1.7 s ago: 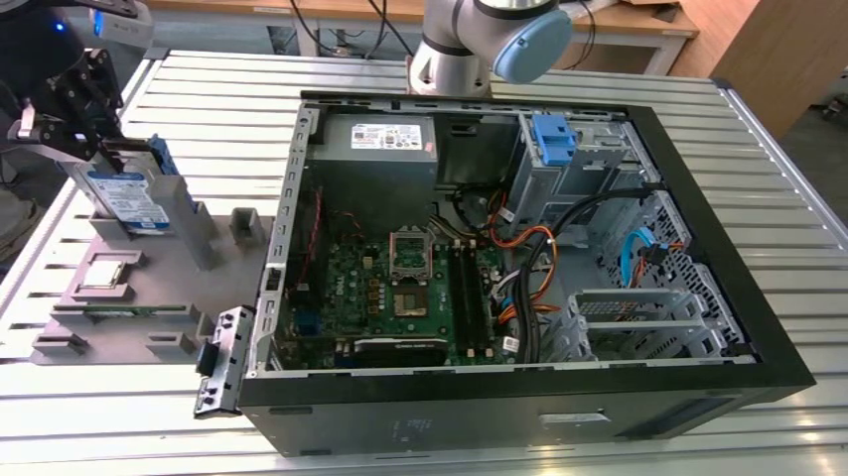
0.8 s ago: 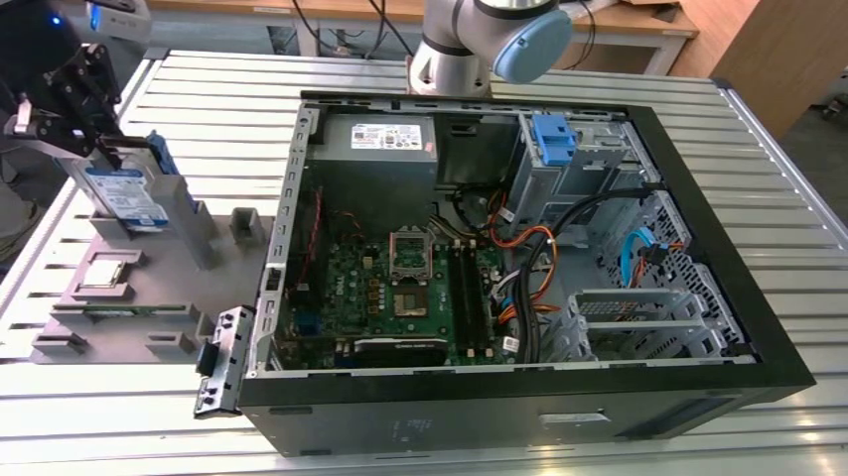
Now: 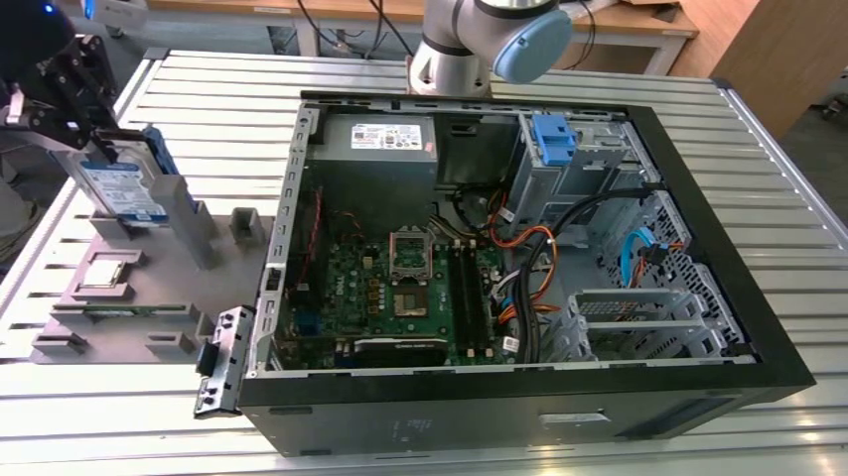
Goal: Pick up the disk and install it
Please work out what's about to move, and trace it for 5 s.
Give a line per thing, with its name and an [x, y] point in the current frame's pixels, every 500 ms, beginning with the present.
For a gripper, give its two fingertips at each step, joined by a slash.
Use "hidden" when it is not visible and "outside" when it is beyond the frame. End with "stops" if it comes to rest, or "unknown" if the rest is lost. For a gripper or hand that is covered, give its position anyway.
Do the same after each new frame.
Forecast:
hard disk in blue caddy: [125, 176] [122, 173] [122, 173] [122, 173] [121, 171] [119, 167] [116, 162] [112, 155] [107, 147] [102, 139] [100, 136]
gripper: [120, 153]/[110, 171] [118, 150]/[108, 167] [117, 150]/[108, 167] [117, 150]/[108, 167] [117, 149]/[107, 166] [114, 143]/[104, 161] [110, 137]/[100, 155] [105, 130]/[95, 148] [100, 121]/[89, 139] [94, 112]/[82, 129] [88, 103]/[76, 120]

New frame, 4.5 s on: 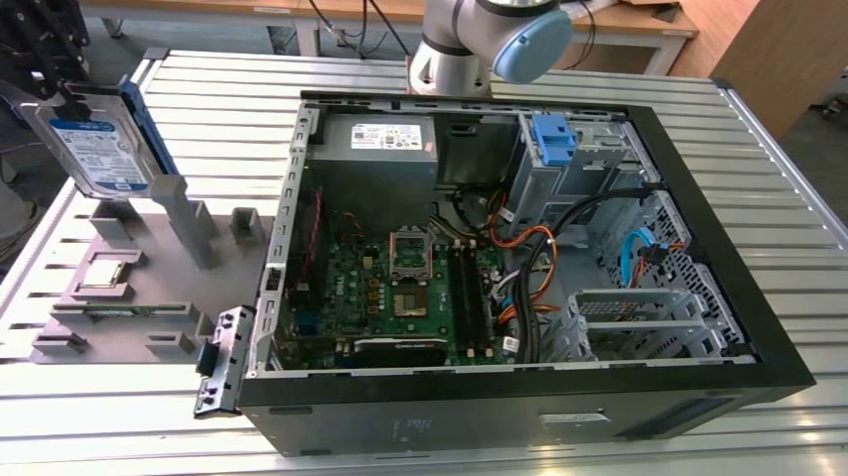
hard disk in blue caddy: [102, 139] [100, 136] [99, 134] [97, 131] [95, 128] [93, 123] [90, 119] [87, 114] stops
gripper: [94, 112]/[82, 129] [88, 103]/[76, 120] [87, 100]/[75, 118] [86, 100]/[75, 118] [86, 99]/[74, 117] [83, 95]/[71, 113] [80, 89]/[67, 107] [75, 82]/[62, 100] stops

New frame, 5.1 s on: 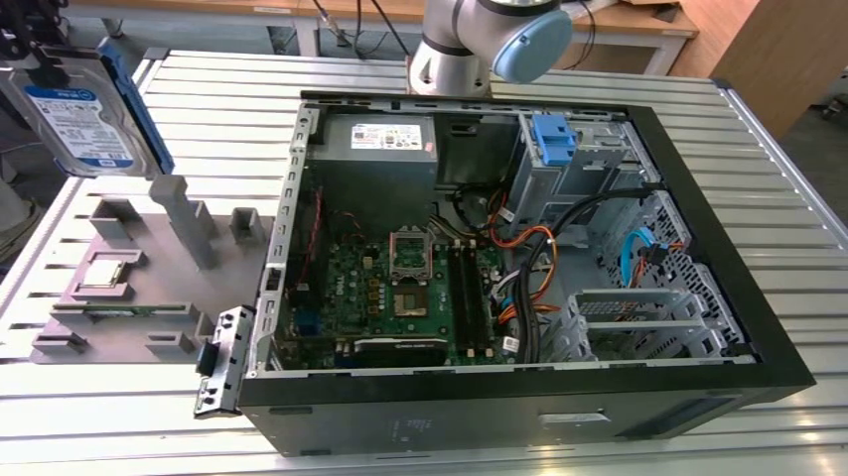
hard disk in blue caddy: [86, 111] [85, 110] [83, 108] [82, 106] [81, 104] [81, 103] [80, 101] stops
gripper: [73, 79]/[60, 97] [72, 77]/[59, 95] [71, 75]/[58, 93] [70, 73]/[56, 91] [68, 72]/[55, 89] [68, 70]/[54, 88] [66, 68]/[53, 86] [65, 66]/[51, 84] stops

